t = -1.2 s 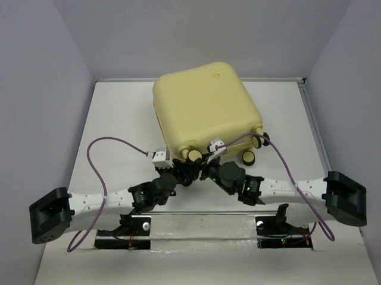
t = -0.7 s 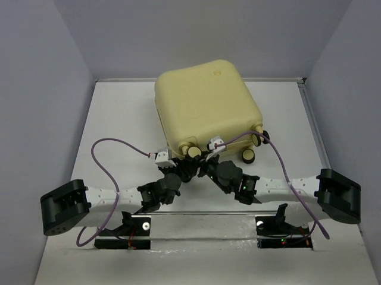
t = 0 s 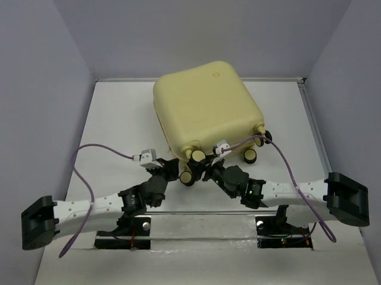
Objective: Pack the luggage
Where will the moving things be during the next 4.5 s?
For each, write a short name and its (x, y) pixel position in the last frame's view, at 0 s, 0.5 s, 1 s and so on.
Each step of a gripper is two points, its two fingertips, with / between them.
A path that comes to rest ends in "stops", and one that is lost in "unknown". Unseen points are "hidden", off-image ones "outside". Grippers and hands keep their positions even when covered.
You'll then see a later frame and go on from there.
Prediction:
pale yellow wheeled suitcase: (208, 113) (209, 116) (208, 116) (208, 115) (208, 115) (207, 118) (207, 121) (204, 121) (199, 123) (199, 123)
robot's left gripper: (176, 158)/(177, 158) (170, 162)/(170, 162) (186, 172)/(198, 175) (189, 167)/(198, 169) (192, 166)/(192, 166) (179, 168)/(179, 168) (173, 165)/(173, 165) (142, 151)/(157, 145) (134, 133)/(149, 128) (142, 121)/(156, 125)
robot's right gripper: (187, 162)/(197, 157) (194, 166)/(204, 160) (192, 166)/(202, 160) (191, 166)/(201, 160) (189, 166)/(199, 160) (192, 169)/(202, 162) (197, 172)/(206, 166) (182, 173)/(192, 166) (163, 174)/(181, 161) (233, 155)/(247, 145)

